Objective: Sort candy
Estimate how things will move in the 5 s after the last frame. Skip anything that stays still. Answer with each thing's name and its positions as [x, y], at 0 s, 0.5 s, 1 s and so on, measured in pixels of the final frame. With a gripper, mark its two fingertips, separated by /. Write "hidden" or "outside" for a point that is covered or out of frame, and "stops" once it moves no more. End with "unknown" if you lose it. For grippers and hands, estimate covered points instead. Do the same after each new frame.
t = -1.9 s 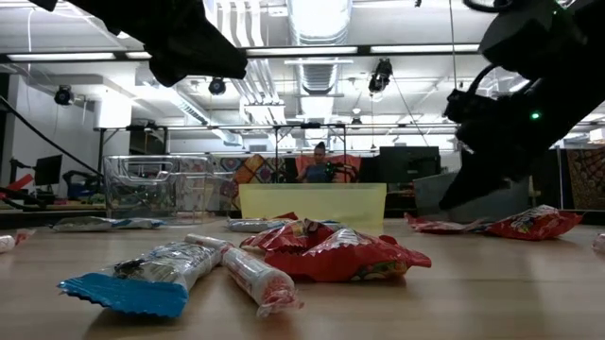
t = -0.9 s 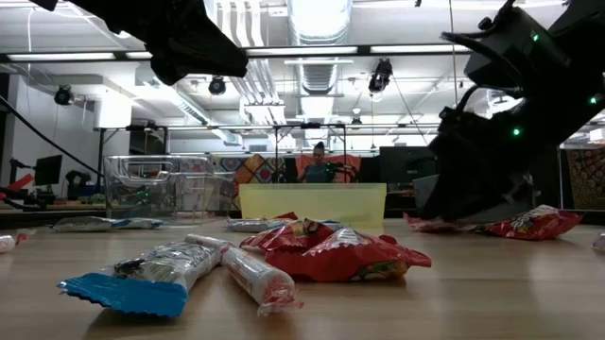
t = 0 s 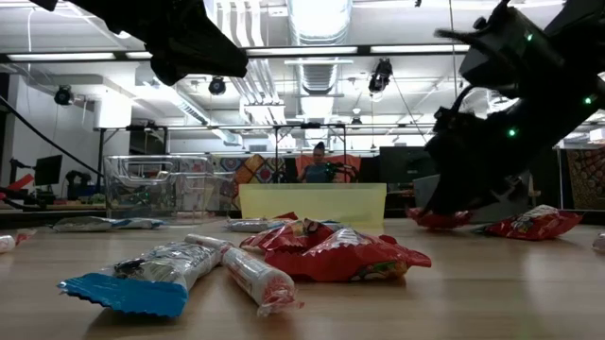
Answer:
red candy packet: [441, 218] [427, 224] [424, 227] [418, 226] [415, 226] [416, 226] [416, 226] [413, 226] [409, 226] [402, 221] [392, 189]
robot's left gripper: [244, 71]/[245, 65] [240, 58]/[241, 51] stops
robot's right gripper: [425, 216]/[433, 217] [412, 164]/[415, 166] [416, 169]/[416, 168] [418, 226]/[427, 221] [420, 240]/[425, 238] [419, 224]/[419, 224] [411, 189]/[412, 189] [411, 194]/[418, 194] [402, 238]/[415, 229] [412, 249]/[418, 245] [394, 189]/[398, 190]

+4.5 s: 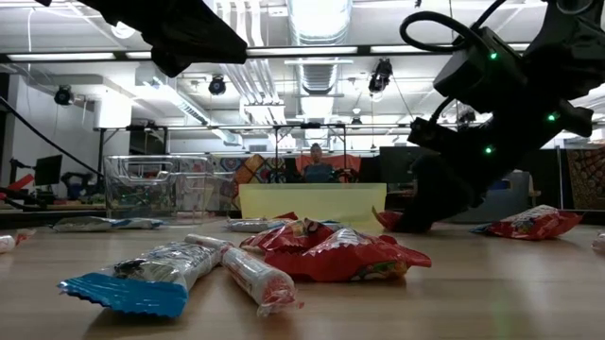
red candy packet: [402, 221] [392, 189] [429, 179] [460, 174] hidden hidden hidden hidden hidden hidden hidden
robot's left gripper: [244, 57]/[244, 50] [243, 56]/[243, 49] [241, 44]/[241, 37] [241, 44]/[241, 36] [220, 39]/[218, 28] [156, 95]/[153, 83] [99, 167]/[99, 163] outside outside outside outside
robot's right gripper: [412, 249]/[418, 245] [394, 189]/[398, 190] [431, 131]/[436, 132] [451, 167]/[461, 165] [429, 154]/[443, 154] [399, 110]/[409, 116] [393, 94]/[400, 103] stops

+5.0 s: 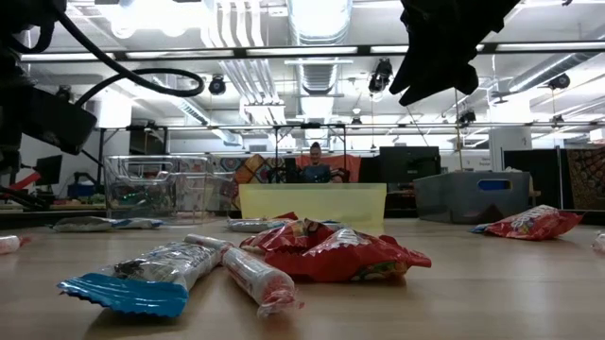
blue and silver candy bar: hidden hidden [4, 233] [4, 233] [4, 233] [4, 233] [4, 233] [15, 201] [23, 178] hidden hidden
robot's left gripper: outside [17, 221]/[17, 222] [65, 156]/[65, 156] outside outside outside outside [5, 227]/[8, 228] [139, 82]/[140, 81] outside outside
robot's right gripper: [393, 94]/[402, 103] [393, 94]/[401, 103] [393, 93]/[401, 103] [393, 96]/[401, 106] [397, 104]/[405, 113] [395, 102]/[403, 112] [394, 101]/[402, 111] [394, 104]/[401, 113] [375, 105]/[382, 114] [308, 43]/[309, 58] outside/[277, 14]

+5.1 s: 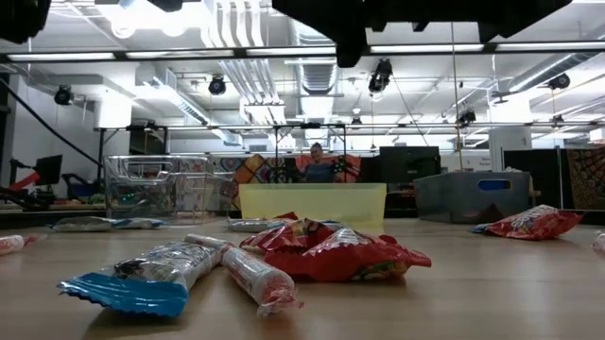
blue and silver candy bar: hidden hidden hidden hidden [284, 16] [296, 45] [306, 91] [316, 116] [306, 143] [295, 161] [292, 179]
robot's left gripper: outside outside outside outside outside outside [230, 9]/outside [220, 30]/[218, 13] [219, 36]/[218, 20] [215, 38]/[214, 23] [211, 35]/[209, 19]
robot's right gripper: outside/[275, 2] outside outside outside outside/[276, 1] [291, 42]/[291, 43] [302, 93]/[303, 94] [314, 118]/[316, 119] [300, 140]/[302, 141] [283, 158]/[284, 158] [286, 187]/[287, 187]

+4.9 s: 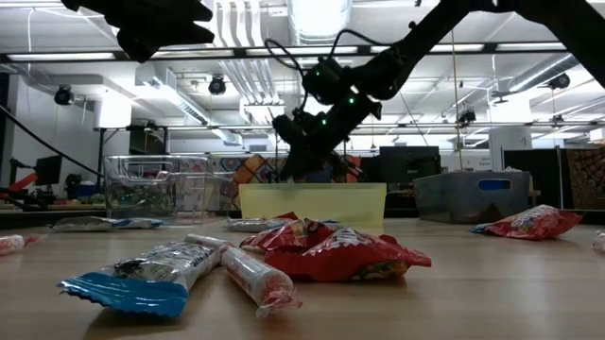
wrapped candy roll: [214, 245] [214, 245] [214, 245] [214, 245] [214, 245] [214, 245] [214, 245] [215, 244] [220, 244] [221, 242] [201, 167]
robot's left gripper: [211, 36]/[210, 20] [211, 36]/[209, 20] [211, 36]/[209, 20] [211, 43]/[210, 26] [219, 65]/[220, 49] [226, 84]/[224, 67] [213, 134]/[197, 118] [225, 188]/[202, 183] [218, 233]/[197, 239] [203, 256]/[200, 257] [184, 178]/[183, 178]
robot's right gripper: [284, 177]/[285, 178] [283, 192]/[289, 194] [284, 176]/[295, 181] [287, 109]/[294, 117] [309, 40]/[311, 52] [373, 30]/[370, 46] [428, 44]/[418, 63] [448, 72]/[438, 90] [444, 72]/[435, 90] [442, 74]/[434, 90] [430, 72]/[424, 88]

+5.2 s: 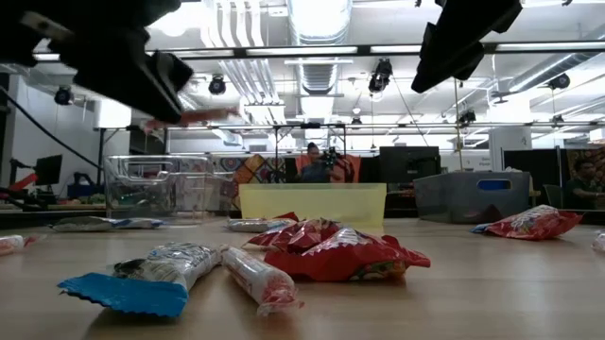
wrapped candy roll: [189, 117] [181, 110] [171, 143] [178, 161] [185, 180] [186, 197] [189, 205] [190, 209] [191, 217] stops
robot's left gripper: [182, 119]/[181, 118] [175, 115]/[176, 115] [169, 144]/[169, 144] [181, 160]/[181, 160] [188, 179]/[187, 180] [184, 194]/[184, 194] [186, 204]/[185, 205] [186, 204]/[186, 205] [186, 196]/[186, 200] [210, 138]/[213, 134] [234, 87]/[234, 82]
robot's right gripper: [422, 75]/[417, 89] [403, 77]/[402, 88] [402, 78]/[401, 87] [401, 80]/[400, 89] [401, 80]/[400, 89] [401, 80]/[401, 90] [397, 75]/[396, 86] [397, 73]/[396, 87] [397, 73]/[396, 87] [397, 74]/[396, 87] [454, 104]/[458, 117]

